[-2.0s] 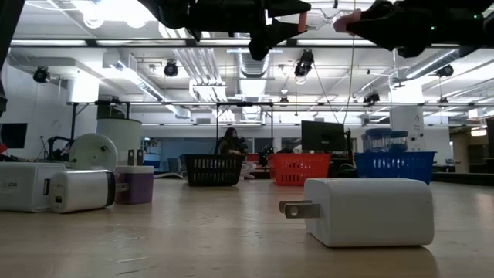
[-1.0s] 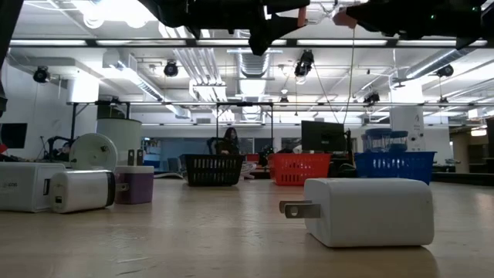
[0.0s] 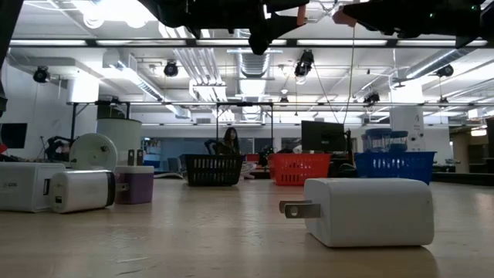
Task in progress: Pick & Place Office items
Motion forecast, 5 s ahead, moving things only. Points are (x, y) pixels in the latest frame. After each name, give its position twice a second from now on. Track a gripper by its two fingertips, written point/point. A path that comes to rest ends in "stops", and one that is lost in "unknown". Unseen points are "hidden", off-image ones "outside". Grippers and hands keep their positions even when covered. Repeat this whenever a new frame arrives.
pink hourglass: (329, 15) (330, 16) (330, 16) (330, 19) (338, 27) (372, 30) (404, 45) (421, 80) (422, 103) (422, 114) (411, 123)
robot's left gripper: (289, 2)/outside (278, 8)/outside (197, 10)/outside (153, 26)/(153, 26) (125, 42)/(125, 42) (121, 47)/(120, 47) (115, 17)/(115, 17) stops
robot's right gripper: (342, 9)/(338, 9) (343, 8)/(338, 9) (345, 10)/(339, 12) (345, 9)/(339, 14) (351, 16)/(344, 22) (381, 11)/(376, 20) (421, 26)/(416, 36) (420, 64)/(416, 68) (425, 87)/(416, 90) (420, 99)/(417, 101) (404, 108)/(408, 109)

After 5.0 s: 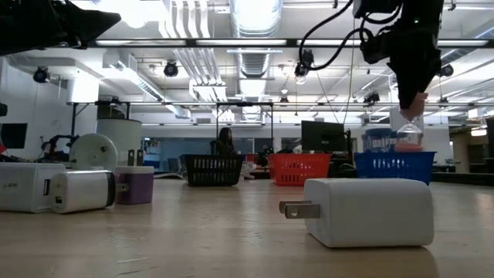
pink hourglass: (411, 123) (408, 136) (403, 149) (404, 153) stops
robot's left gripper: (116, 17)/(116, 17) (116, 17)/(116, 17) (116, 17)/(116, 17) (116, 17)/(116, 17) (116, 18)/(116, 17) (116, 17)/(116, 17) (117, 20)/(117, 20) (117, 21)/(117, 21) (117, 21)/(117, 21) (121, 26)/(121, 25) (131, 45)/(130, 44)
robot's right gripper: (404, 108)/(408, 109) (397, 117)/(403, 119) (396, 138)/(401, 138) (398, 144)/(403, 144) (391, 128)/(396, 130) (358, 50)/(359, 56) (366, 2)/(366, 3) (386, 4)/(386, 4) (403, 9)/(403, 9) (394, 28)/(394, 28) (396, 39)/(395, 40)

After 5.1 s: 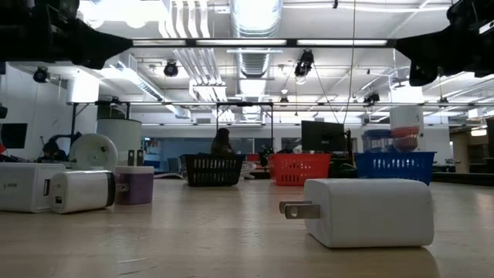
robot's left gripper: (131, 46)/(130, 46) (130, 51)/(130, 50) (122, 32)/(122, 32) (119, 25)/(118, 24) (123, 38)/(123, 38) (128, 52)/(128, 52) stops
robot's right gripper: (395, 45)/(395, 45) (392, 54)/(392, 54) (398, 37)/(397, 37) (399, 32)/(399, 32) (390, 52)/(390, 52) (391, 33)/(391, 33) (380, 27)/(380, 27) (366, 23)/(365, 23) (355, 47)/(354, 47) (346, 34)/(345, 34) (339, 12)/(339, 12)

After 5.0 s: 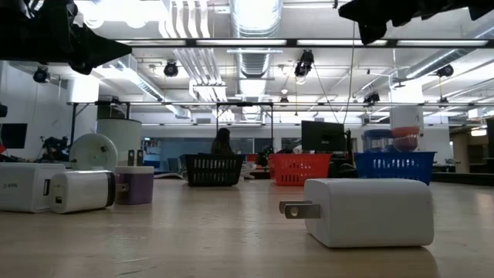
robot's left gripper: (128, 52)/(128, 51) (128, 52)/(128, 51) (128, 52)/(128, 52) (128, 52)/(128, 51) (129, 53)/(128, 52) (129, 55)/(129, 54) (129, 55)/(129, 55) (129, 54)/(129, 54) (129, 52)/(128, 51) (126, 45)/(126, 45) (121, 70)/(121, 69)
robot's right gripper: (339, 12)/(339, 12) (321, 12)/(321, 12) (296, 16)/(296, 16) outside (261, 0)/(261, 1) outside outside outside outside (372, 15)/(372, 15) (375, 24)/(375, 24)

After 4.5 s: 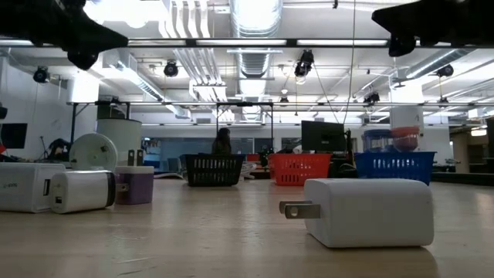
robot's left gripper: (126, 45)/(126, 45) (121, 70)/(121, 69) (113, 101)/(104, 98) (119, 109)/(97, 106) (119, 129)/(85, 127) (115, 156)/(70, 160) (113, 166)/(65, 170) (114, 175)/(66, 182) (119, 170)/(80, 176) (110, 162)/(76, 165) (108, 160)/(95, 163)
robot's right gripper: (372, 15)/(372, 15) (375, 24)/(375, 24) (383, 14)/(383, 14) (390, 22)/(390, 23) (391, 28)/(391, 28) stops

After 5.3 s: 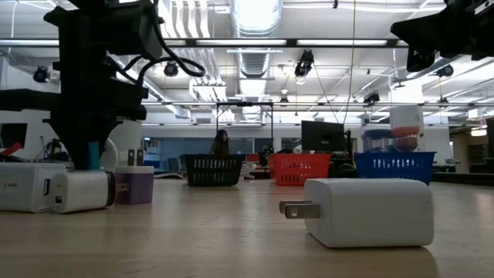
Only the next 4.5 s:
small teal box: (90, 165) (114, 124) (134, 89) (139, 59) (144, 29) (167, 42) (225, 54) (275, 86) (296, 124) (297, 130)
robot's left gripper: (104, 157)/(98, 158) (125, 123)/(121, 123) (145, 78)/(141, 76) (138, 54)/(135, 52) (145, 18)/(143, 15) (168, 32)/(167, 29) (220, 41)/(221, 38) (269, 70)/(271, 68) (289, 101)/(291, 100) (290, 110)/(292, 109)
robot's right gripper: (391, 28)/(391, 29) (393, 29)/(393, 29) (393, 30)/(393, 30) (401, 17)/(400, 17) (401, 11)/(401, 12) (400, 13)/(399, 13) (392, 21)/(392, 22) stops

